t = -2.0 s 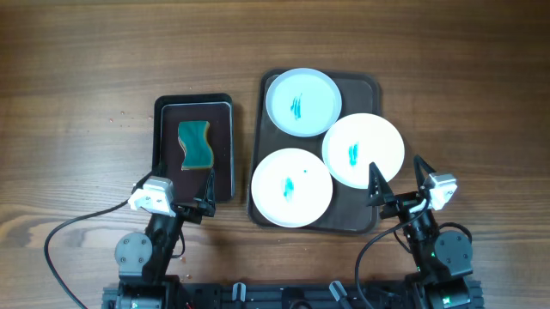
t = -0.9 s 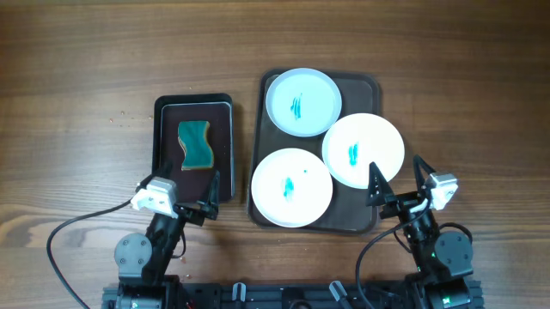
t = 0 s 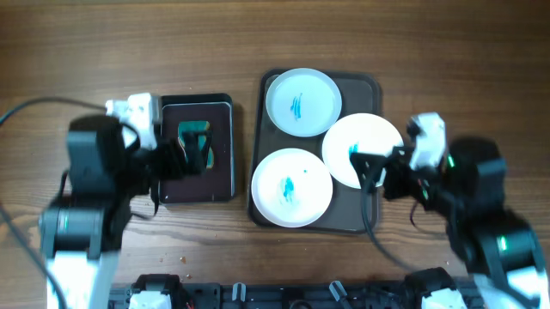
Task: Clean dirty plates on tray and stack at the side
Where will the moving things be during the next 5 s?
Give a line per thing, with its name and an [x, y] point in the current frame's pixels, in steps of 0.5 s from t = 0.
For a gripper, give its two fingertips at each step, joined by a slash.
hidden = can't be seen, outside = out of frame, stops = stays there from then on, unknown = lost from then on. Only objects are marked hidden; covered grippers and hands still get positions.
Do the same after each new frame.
green and yellow sponge: [195, 145] [195, 145] [195, 147] [196, 148] [197, 150] [197, 150] [198, 150] [200, 148] [207, 142] [218, 146] [234, 145]
robot's left gripper: [164, 138]/[208, 135] [173, 162]/[212, 149] [199, 169]/[204, 167] [175, 168]/[213, 155] [193, 142]/[209, 140] [182, 142]/[210, 138] [194, 152]/[205, 150] [199, 153]/[199, 153] [207, 140]/[207, 140] [214, 145]/[214, 145] [231, 144]/[231, 144]
robot's right gripper: [351, 156]/[391, 150] [325, 157]/[352, 159] [318, 170]/[338, 170] [319, 171]/[339, 171] [319, 171]/[339, 172] [319, 171]/[339, 172] [328, 183]/[354, 186] [323, 185]/[350, 187] [320, 189]/[328, 190] [322, 192]/[331, 193] [329, 187]/[339, 188]

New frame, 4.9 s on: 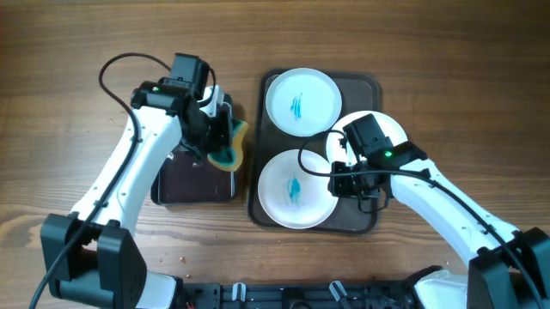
green and yellow sponge: [229, 145] [250, 142] [284, 166] [301, 177] [285, 173] [305, 174] [310, 175] [304, 172] stops
pinkish white plate: [297, 189] [297, 188] [296, 186] [294, 184] [295, 182] [298, 178] stops
robot's left gripper: [227, 144]/[227, 144] [248, 141]/[248, 141] [292, 167]/[292, 167] [302, 179]/[302, 179] [272, 174]/[272, 174] [314, 172]/[314, 172] [323, 176]/[323, 176] [284, 174]/[313, 177] [276, 160]/[304, 165] [293, 165]/[310, 171] [302, 171]/[302, 171]

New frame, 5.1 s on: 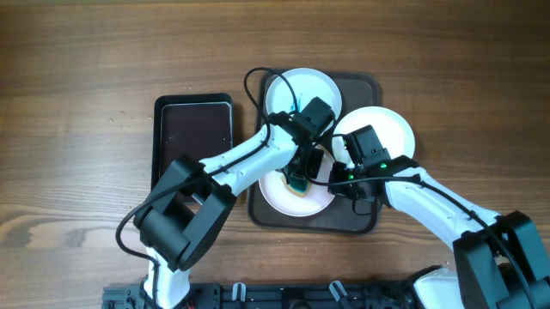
green and yellow sponge: [301, 173] [317, 179] [286, 167] [255, 156] [223, 144] [204, 169] [202, 165] stops
pinkish white plate: [297, 178] [297, 178] [295, 179] [293, 179] [291, 180] [292, 180] [295, 178] [266, 142] [229, 160] [211, 135] [197, 103]
robot's left gripper: [303, 171]/[303, 171] [316, 178]/[316, 178] [274, 173]/[274, 173] [263, 172]/[263, 172] [218, 141]/[218, 141] [190, 163]/[212, 156] [164, 145]/[206, 129] [106, 155]/[145, 124] stops
robot's right gripper: [334, 186]/[334, 186] [334, 186]/[334, 186] [330, 187]/[330, 187] [329, 186]/[330, 186] [330, 186]/[330, 186] [330, 186]/[330, 186] [333, 179]/[334, 179] [317, 138]/[317, 138] [268, 156]/[268, 156] [248, 121]/[249, 121] [231, 91]/[232, 91]

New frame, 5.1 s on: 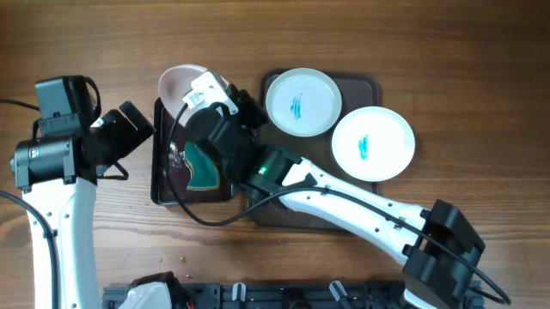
pinkish white plate: [194, 97] [193, 80] [191, 77] [189, 88] [233, 109] [402, 66] [480, 106] [459, 140] [454, 149] stops
robot's right gripper: [231, 86]/[232, 86] [225, 66]/[225, 66] [223, 68]/[223, 67] [224, 74]/[224, 74] [249, 89]/[249, 89] [466, 94]/[466, 94] [515, 140]/[515, 140] [479, 175]/[480, 176] [468, 155]/[480, 169] [406, 136]/[422, 143] [406, 156]/[407, 156]

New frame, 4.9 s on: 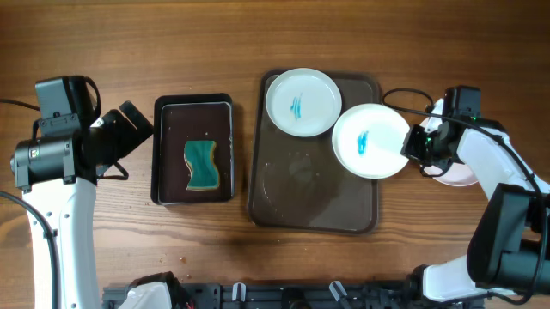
green and yellow sponge: [202, 165] [202, 165] [202, 165] [202, 165] [202, 165] [201, 165] [202, 166] [201, 173] [198, 158] [249, 149] [302, 165]
white plate: [371, 141] [364, 147] [315, 176] [312, 175] [312, 175] [312, 175] [312, 175] [312, 175] [312, 175] [312, 175] [310, 166]
pale blue plate: [303, 102] [303, 102] [303, 102] [303, 102] [303, 102] [303, 102] [303, 102] [303, 102] [303, 102] [303, 102] [301, 88]
robot's left gripper: [106, 155]/[144, 124] [106, 155]/[144, 124] [108, 154]/[146, 123] [157, 156]/[192, 140] [201, 166]/[202, 166] [185, 172]/[205, 166] [193, 166]/[207, 162] [202, 170]/[202, 170] [198, 152]/[198, 152] [253, 145]/[253, 145] [305, 164]/[305, 164]
robot's right gripper: [406, 153]/[407, 153] [403, 158]/[403, 158] [350, 180]/[351, 180] [350, 158]/[362, 158] [350, 152]/[362, 152] [349, 152]/[361, 152] [349, 152]/[361, 153] [350, 153]/[361, 154] [358, 158]/[368, 161] [341, 162]/[350, 163] [346, 167]/[346, 167]

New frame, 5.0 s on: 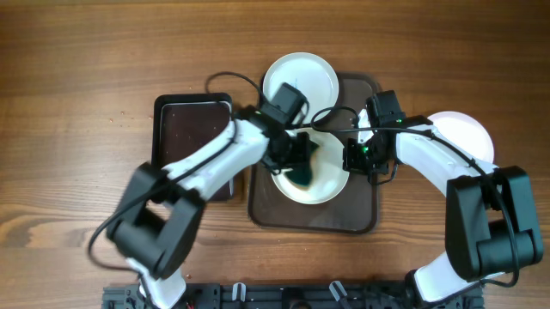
green and yellow sponge: [302, 165] [304, 169] [285, 158] [327, 167] [293, 162] [268, 151] [206, 141] [191, 164] [190, 165] stops
white plate: [310, 166] [310, 165] [307, 161] [310, 160] [309, 160] [309, 160] [311, 161] [309, 163] [267, 151] [224, 140] [191, 130]
robot's left gripper: [305, 164]/[305, 164] [299, 169]/[299, 169] [278, 154]/[278, 154] [331, 165]/[331, 165] [290, 162]/[290, 162] [275, 147]/[275, 147] [191, 132]/[191, 132] [174, 159]/[194, 151] [134, 135]/[178, 112] [110, 145]/[158, 120] [110, 147]/[157, 121]
robot's right gripper: [346, 167]/[346, 167] [345, 167]/[346, 168] [344, 168]/[344, 168] [346, 168]/[346, 168] [345, 168]/[346, 168] [345, 168]/[346, 168] [346, 168]/[346, 168] [351, 161]/[351, 161] [284, 125]/[284, 125] [240, 114]/[241, 114] [232, 109]/[232, 109]

